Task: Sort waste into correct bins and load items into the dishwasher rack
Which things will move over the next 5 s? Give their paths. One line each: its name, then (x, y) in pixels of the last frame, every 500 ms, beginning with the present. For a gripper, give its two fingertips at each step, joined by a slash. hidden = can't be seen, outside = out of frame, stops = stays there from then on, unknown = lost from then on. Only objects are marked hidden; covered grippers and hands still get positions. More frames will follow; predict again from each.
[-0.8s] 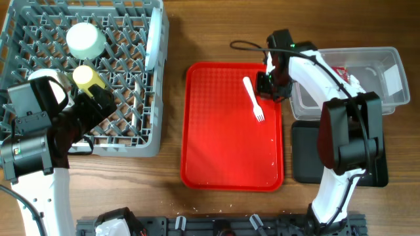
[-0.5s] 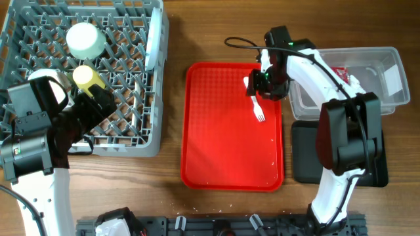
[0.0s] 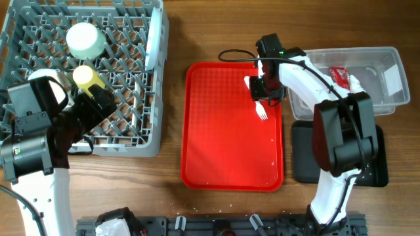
white plastic fork: (256, 98) (250, 99) (234, 94) (198, 102) (157, 112) (125, 121) stops
robot's right gripper: (254, 97)/(264, 97) (247, 101)/(255, 100) (239, 101)/(241, 100) (153, 85)/(154, 85) (113, 105)/(119, 106) (129, 92)/(149, 93) (245, 121)/(285, 124) (242, 164)/(280, 162) (247, 155)/(286, 149) (291, 126)/(327, 119) (278, 129)/(307, 118)

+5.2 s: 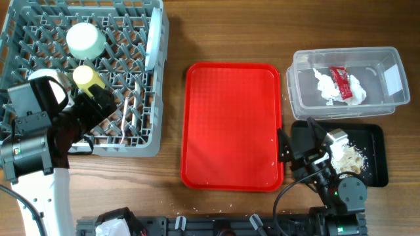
robot's left gripper: (82, 117)/(111, 95) (82, 117)/(111, 95) (82, 117)/(111, 95) (82, 117)/(111, 95) (84, 119)/(114, 98) (121, 132)/(149, 125) (118, 124)/(147, 122) (113, 125)/(145, 124) stops
robot's right gripper: (279, 129)/(307, 119) (283, 126)/(316, 117) stops

